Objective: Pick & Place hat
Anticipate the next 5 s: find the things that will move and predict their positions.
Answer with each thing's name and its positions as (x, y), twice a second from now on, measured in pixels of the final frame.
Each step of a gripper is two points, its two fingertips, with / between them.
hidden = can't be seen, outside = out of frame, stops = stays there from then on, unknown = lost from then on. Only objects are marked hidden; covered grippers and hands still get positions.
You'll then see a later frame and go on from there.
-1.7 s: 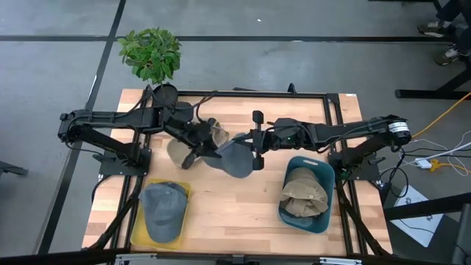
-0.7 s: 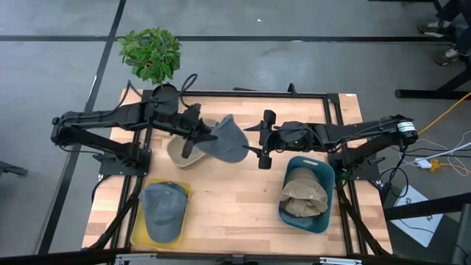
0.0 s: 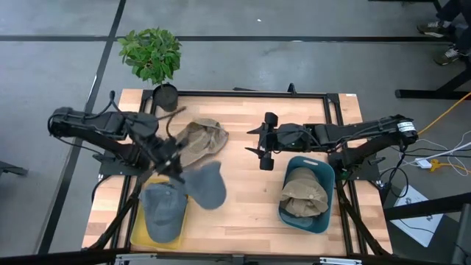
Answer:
blue-gray cap: (199, 185) (187, 195) (175, 205) (166, 213) (166, 214) (162, 215) stops
robot's left gripper: (188, 179)/(187, 180) (162, 210)/(160, 210) (152, 222)/(151, 223) (149, 220)/(148, 221) (150, 219)/(150, 221) (153, 218)/(152, 219) (157, 203)/(156, 205) (165, 193)/(164, 197) (163, 195)/(159, 205) (176, 167)/(175, 178) (198, 142)/(200, 153)
robot's right gripper: (246, 147)/(247, 133) (246, 149)/(249, 135) (246, 146)/(249, 133) (245, 147)/(249, 133) (245, 147)/(249, 134) (245, 147)/(249, 134) (245, 147)/(249, 134) (245, 147)/(249, 134) (246, 148)/(250, 135) (253, 150)/(255, 137) (270, 151)/(272, 138)

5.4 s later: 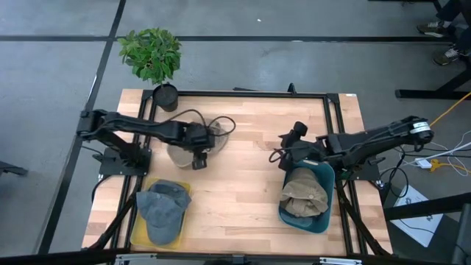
tan cap: (197, 142) (196, 142) (208, 135) (219, 123) (225, 123) (227, 129) (225, 137) (225, 148) (238, 160) (241, 154) (251, 158)
robot's left gripper: (205, 146)/(206, 155) (205, 148)/(206, 157) (211, 146)/(211, 146) (225, 124)/(225, 124) (226, 132)/(226, 132) (227, 137)/(227, 137) (224, 143)/(224, 143) (213, 146)/(212, 147) (216, 130)/(214, 141) (236, 135)/(233, 149) (245, 142)/(240, 155)
robot's right gripper: (274, 149)/(279, 138) (268, 144)/(273, 132) (267, 143)/(272, 132) (254, 142)/(259, 129) (243, 132)/(249, 120) (241, 128)/(246, 118) (238, 137)/(238, 136) (245, 153)/(245, 152) (247, 154)/(247, 153) stops

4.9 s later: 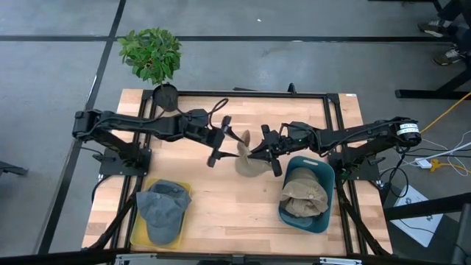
tan cap: (252, 157) (250, 162) (241, 166) (234, 169) (228, 170) (229, 169) (240, 149) (244, 123) (242, 122) (239, 126) (228, 146)
robot's left gripper: (243, 143)/(239, 156) (248, 146)/(243, 158) (238, 159)/(238, 160) (220, 164)/(219, 164) (224, 161)/(224, 161) (229, 156)/(228, 157) (234, 143)/(229, 152) (239, 117)/(239, 129) (237, 111)/(239, 123) (238, 118)/(238, 119) (228, 139)/(228, 139)
robot's right gripper: (247, 156)/(247, 155) (248, 158)/(248, 157) (249, 159)/(248, 158) (249, 163)/(246, 154) (235, 162)/(234, 150) (239, 163)/(239, 162) (247, 151)/(247, 151) (240, 124)/(240, 124) (235, 120)/(235, 120) (235, 123)/(235, 122) (240, 140)/(240, 133)

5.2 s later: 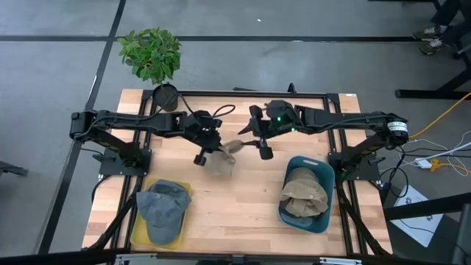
tan cap: (222, 158) (230, 156) (231, 157) (232, 158) (235, 158) (249, 148) (270, 134) (287, 136) (305, 155) (313, 160) (311, 171)
robot's left gripper: (225, 150)/(225, 150) (231, 149)/(231, 149) stops
robot's right gripper: (241, 144)/(239, 135) (239, 150)/(237, 139) (237, 149)/(235, 138) (236, 144)/(236, 144) (239, 143)/(239, 143) (254, 132)/(254, 132) (278, 116)/(278, 116) (294, 116)/(294, 116) (310, 138)/(310, 138) (323, 144)/(323, 144) (323, 158)/(323, 158)

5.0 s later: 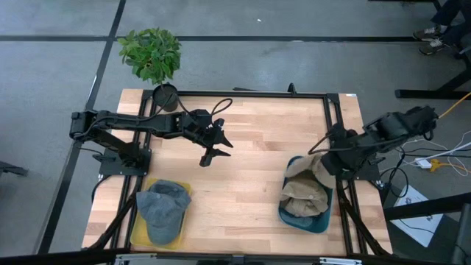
tan cap: (311, 171) (307, 178) (303, 184) (301, 190) stops
robot's left gripper: (233, 148)/(230, 155) (233, 148)/(230, 155) (234, 148)/(231, 156) (236, 146)/(234, 154) (233, 149)/(231, 157) (217, 150)/(213, 158) (203, 144)/(199, 152) (201, 140)/(197, 148) (198, 142)/(194, 150) (192, 127)/(192, 134) (187, 125)/(189, 131)
robot's right gripper: (323, 158)/(323, 158) (314, 183)/(315, 182) (311, 196)/(312, 192) (305, 204)/(307, 191) (298, 192)/(300, 177) (304, 192)/(298, 175) (299, 175)/(295, 159) (296, 156)/(296, 141) (292, 150)/(293, 137) stops

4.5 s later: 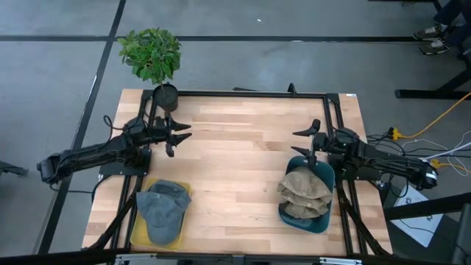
robot's right gripper: (291, 148)/(292, 135) (290, 148)/(292, 135) (290, 147)/(292, 134) (290, 150)/(290, 137) (292, 130)/(298, 118) (290, 142)/(293, 129) stops

